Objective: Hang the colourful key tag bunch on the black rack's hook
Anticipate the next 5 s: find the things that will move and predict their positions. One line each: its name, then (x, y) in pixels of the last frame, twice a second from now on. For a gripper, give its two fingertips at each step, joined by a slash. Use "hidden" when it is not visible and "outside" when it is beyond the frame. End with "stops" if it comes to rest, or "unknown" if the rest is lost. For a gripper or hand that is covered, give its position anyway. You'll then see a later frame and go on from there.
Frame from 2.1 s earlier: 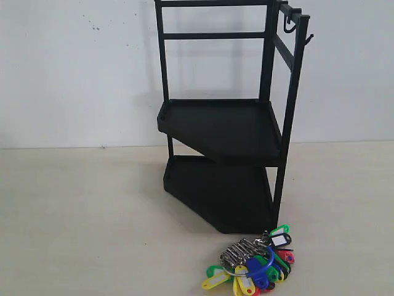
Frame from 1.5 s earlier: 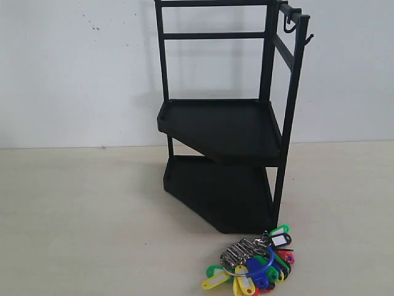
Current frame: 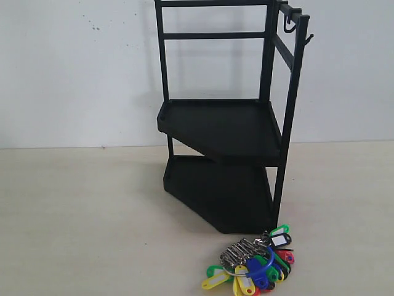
colourful key tag bunch: (252, 262) (252, 262) (252, 262) (252, 262) (252, 262) (252, 262) (252, 262) (252, 262) (252, 262) (248, 262) (243, 262)
robot's right gripper: outside outside outside outside (322, 254)/(322, 254) (302, 240)/(314, 252) (288, 242)/(311, 264) (266, 248)/(271, 252) (258, 256)/(279, 275) (254, 248)/(274, 267) (243, 242)/(261, 262)

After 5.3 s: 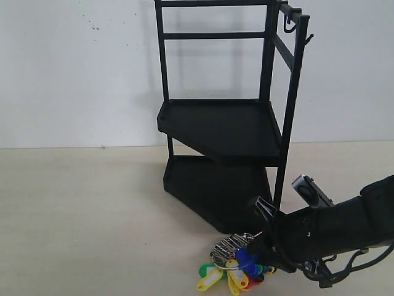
colourful key tag bunch: (240, 261) (247, 263) (259, 212) (297, 133) (329, 162) (331, 209) (323, 171) (332, 163) (339, 183) (327, 142) (337, 108)
robot's right gripper: (247, 248)/(257, 258) (260, 244)/(262, 246) (289, 184)/(292, 184) (345, 104)/(348, 104) (388, 123)/(392, 123) (372, 129)/(376, 128) (360, 137)/(363, 137) (370, 120)/(373, 119) (361, 130)/(364, 129) (376, 73)/(380, 72) (348, 79)/(351, 78)

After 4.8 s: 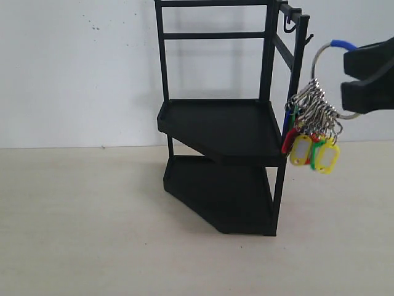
colourful key tag bunch: (320, 111) (363, 104) (323, 89) (307, 95) (292, 101) stops
robot's right gripper: (349, 58)/(353, 56) (377, 56)/(380, 55) (340, 41)/(343, 41) (312, 49)/(315, 49) (367, 66)/(376, 65) outside outside outside outside stops

